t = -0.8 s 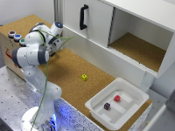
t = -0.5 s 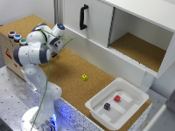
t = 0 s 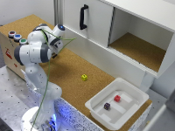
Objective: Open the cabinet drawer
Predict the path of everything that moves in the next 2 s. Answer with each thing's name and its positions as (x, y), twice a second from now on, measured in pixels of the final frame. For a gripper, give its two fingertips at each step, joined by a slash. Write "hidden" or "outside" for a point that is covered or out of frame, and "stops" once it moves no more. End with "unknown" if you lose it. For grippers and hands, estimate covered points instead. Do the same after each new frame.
gripper: (52, 52)/(46, 45) (53, 52)/(48, 47) (51, 50)/(50, 48) (54, 51)/(52, 50) (59, 54)/(57, 53)

